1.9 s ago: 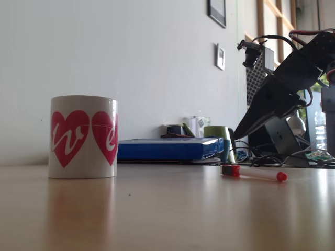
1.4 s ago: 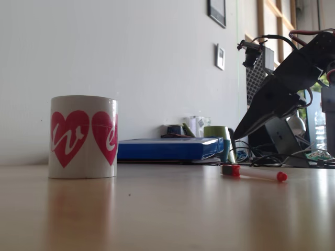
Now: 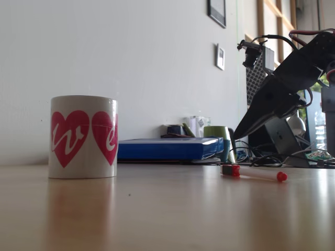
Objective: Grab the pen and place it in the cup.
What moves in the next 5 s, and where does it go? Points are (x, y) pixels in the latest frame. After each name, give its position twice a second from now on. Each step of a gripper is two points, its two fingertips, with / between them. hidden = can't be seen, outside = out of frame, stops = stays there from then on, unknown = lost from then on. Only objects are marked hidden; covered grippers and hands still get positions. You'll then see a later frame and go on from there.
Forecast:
gripper: (235, 136)/(235, 136) (235, 136)/(235, 136) (235, 141)/(235, 141) (219, 127)/(219, 127) (204, 103)/(219, 107) (238, 136)/(257, 136) (240, 151)/(257, 149) (245, 157)/(253, 153) (243, 174)/(257, 167) (241, 184)/(260, 176) (241, 187)/(253, 181)

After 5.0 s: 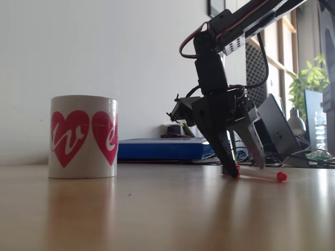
white marker pen with red cap: (254, 173) (248, 173) (244, 173) (233, 155) (203, 91) (165, 25) (139, 4) (109, 14) (95, 41) (99, 48) (97, 74)
gripper: (241, 187)/(253, 181) (236, 187)/(243, 184) (234, 185)/(236, 185) (220, 168)/(221, 168) (199, 93)/(200, 94) (157, 20)/(158, 22) outside outside (93, 30)/(94, 32) (97, 39)/(98, 41) (93, 66)/(94, 67)

